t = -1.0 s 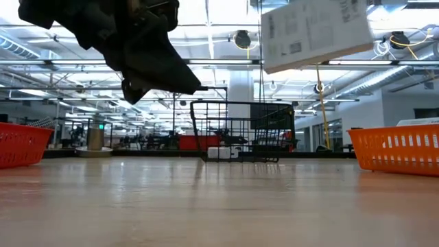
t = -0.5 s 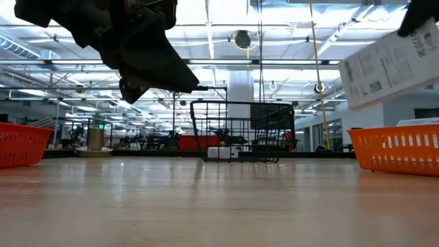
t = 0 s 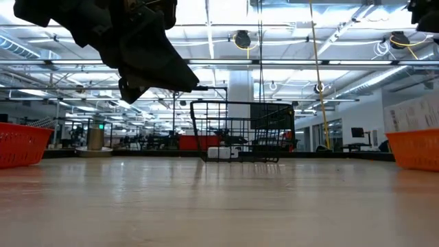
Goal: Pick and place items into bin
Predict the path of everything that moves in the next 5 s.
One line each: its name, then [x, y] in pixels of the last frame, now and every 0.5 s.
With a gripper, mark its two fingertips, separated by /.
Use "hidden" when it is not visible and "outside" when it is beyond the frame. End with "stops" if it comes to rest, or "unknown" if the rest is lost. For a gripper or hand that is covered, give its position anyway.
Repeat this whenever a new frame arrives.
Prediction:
white printed cardboard box: [427, 123] [431, 132] stops
robot's left gripper: [197, 85]/[198, 82] [197, 85]/[198, 82] outside outside outside [119, 34]/[116, 32] [118, 49]/[116, 46] [119, 27]/[117, 24] [103, 32]/[101, 30] [99, 53]/[97, 51] [100, 54]/[98, 52]
robot's right gripper: outside outside [361, 10]/[358, 19] outside [371, 4]/[353, 20] [394, 2]/[374, 15] [388, 37]/[371, 46] [378, 30]/[364, 40] [382, 37]/[367, 48] [365, 66]/[355, 72] [355, 55]/[347, 62]

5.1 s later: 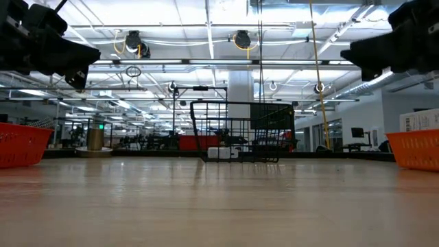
robot's right gripper: [355, 46]/[346, 53] [355, 34]/[346, 42] stops

